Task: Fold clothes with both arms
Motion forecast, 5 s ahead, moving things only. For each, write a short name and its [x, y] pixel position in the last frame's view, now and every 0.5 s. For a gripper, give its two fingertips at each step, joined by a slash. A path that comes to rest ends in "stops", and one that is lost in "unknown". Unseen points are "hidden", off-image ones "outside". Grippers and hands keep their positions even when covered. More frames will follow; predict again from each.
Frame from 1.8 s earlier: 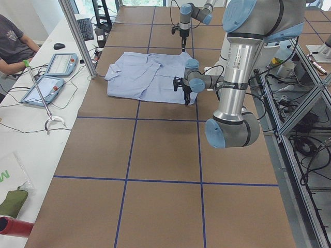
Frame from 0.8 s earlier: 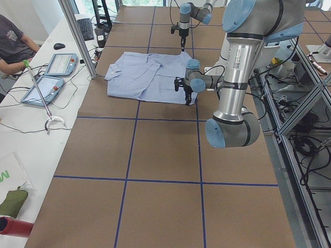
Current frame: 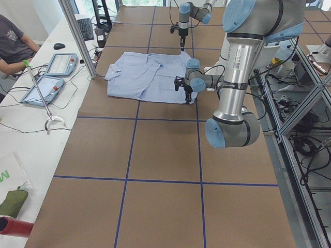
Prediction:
light blue shirt: [152, 78] [152, 78] [151, 77] [151, 76] [150, 76] [149, 76] [149, 76] [151, 74] [155, 75] [160, 75] [165, 76]
robot's left gripper: [187, 104]/[187, 101] [187, 103]/[187, 101] [187, 100]/[187, 100] [187, 96]/[187, 96] [184, 97]/[184, 97] [183, 97]/[183, 97] [186, 92]/[186, 92] [189, 87]/[189, 87] [195, 85]/[195, 85] [202, 82]/[202, 82] [207, 80]/[207, 80]
robot's right gripper: [183, 51]/[183, 51] [183, 51]/[183, 51] [183, 51]/[183, 51] [181, 49]/[181, 49] [180, 48]/[180, 48] [179, 47]/[179, 47] [179, 46]/[179, 46] [183, 43]/[183, 43] [188, 38]/[188, 38] [191, 36]/[191, 36] [194, 35]/[194, 35]

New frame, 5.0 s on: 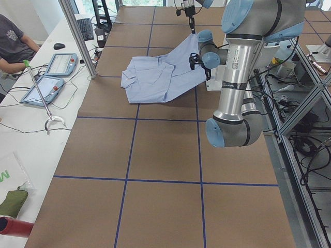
light blue shirt: [165, 76] [165, 77] [162, 78] [158, 79] [154, 79] [152, 79] [150, 79] [149, 79] stops
robot's left gripper: [208, 80]/[208, 80] [209, 80]/[209, 80] [201, 83]/[201, 83] [184, 83]/[184, 83] [169, 86]/[169, 86] [161, 86]/[161, 86] [156, 85]/[156, 85] [154, 85]/[154, 85] [149, 85]/[149, 85] [139, 89]/[139, 89] [134, 92]/[134, 92]
robot's right gripper: [194, 34]/[194, 34] [194, 34]/[194, 34] [185, 36]/[185, 36] [175, 38]/[175, 38] [166, 39]/[166, 39] [157, 38]/[157, 38] [150, 36]/[150, 36] [145, 34]/[145, 34] [142, 37]/[142, 37] [139, 40]/[139, 40] [136, 43]/[136, 43]

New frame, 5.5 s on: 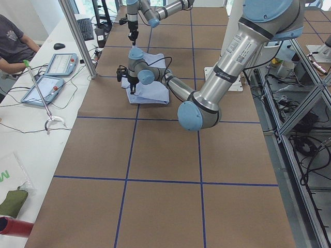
robot's left gripper: [132, 94]/[132, 94] [132, 94]/[132, 93] [135, 94]/[135, 84] [139, 89]/[139, 78] [139, 87]/[139, 76] [139, 85]/[139, 74] stops
robot's right gripper: [135, 46]/[135, 46] [135, 48]/[136, 47] [136, 48]/[140, 44] [148, 53]/[151, 49] [156, 57]/[158, 52] [157, 58]/[159, 54] [158, 58]/[159, 56] [157, 57]/[158, 55] [158, 57]/[159, 55] [159, 57]/[159, 57] [162, 54]/[162, 54]

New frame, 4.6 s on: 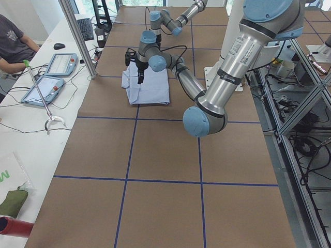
light blue shirt: [147, 80] [149, 79] [154, 77] [165, 71] [177, 66] [181, 64] stops
robot's left gripper: [139, 84]/[139, 73] [139, 84]/[139, 73] [139, 84]/[140, 73] [140, 83]/[140, 72] [139, 83]/[139, 72] [139, 83]/[139, 72] [151, 82]/[151, 71] [179, 81]/[176, 72] [190, 86]/[187, 78] [186, 88]/[183, 80] [184, 89]/[180, 82]
robot's right gripper: [159, 57]/[159, 57] [164, 53]/[164, 53] [173, 51]/[173, 51] [188, 46]/[188, 46] [203, 42]/[203, 42] [211, 43]/[211, 43] [198, 43]/[201, 40] [178, 35]/[182, 33] [172, 33]/[176, 32] stops

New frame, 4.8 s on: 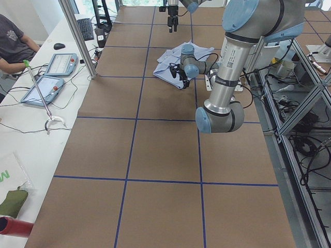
light blue shirt: [182, 65] [182, 65] [182, 65] [182, 65] [179, 66] [175, 67] [167, 69] [159, 71] [153, 73] stops
robot's left gripper: [184, 89]/[181, 81] [183, 90]/[180, 83] [183, 89]/[181, 85] [182, 87]/[182, 86] [175, 84]/[175, 84] [154, 83]/[154, 83] [134, 81]/[134, 81] [122, 79]/[122, 79] [119, 77]/[119, 76] [119, 78]/[119, 70] [127, 85]/[129, 74]
robot's right gripper: [171, 34]/[175, 33] [171, 34]/[175, 33] [170, 35]/[174, 33] [170, 35]/[174, 33] [169, 35]/[173, 34] [169, 35]/[173, 34] [168, 35]/[172, 33] [167, 34]/[172, 33] [167, 34]/[170, 33] [166, 36]/[168, 34] [162, 47]/[163, 43]

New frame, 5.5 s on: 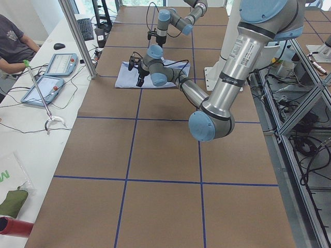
robot's left gripper: [137, 86]/[139, 74] [141, 86]/[143, 75] [141, 86]/[143, 75] [141, 86]/[143, 75] [142, 86]/[143, 75] [141, 86]/[143, 74] [141, 86]/[143, 74] [142, 85]/[143, 74] [142, 84]/[143, 72] [142, 83]/[144, 71] [152, 82]/[152, 70]
robot's right gripper: [159, 59]/[160, 53] [157, 69]/[157, 62] [159, 70]/[159, 62] [161, 70]/[160, 62] [161, 71]/[160, 62] [161, 71]/[160, 62] [159, 67]/[157, 58] [159, 61]/[158, 53] [161, 55]/[159, 46] [161, 51]/[159, 43] [166, 46]/[164, 39]

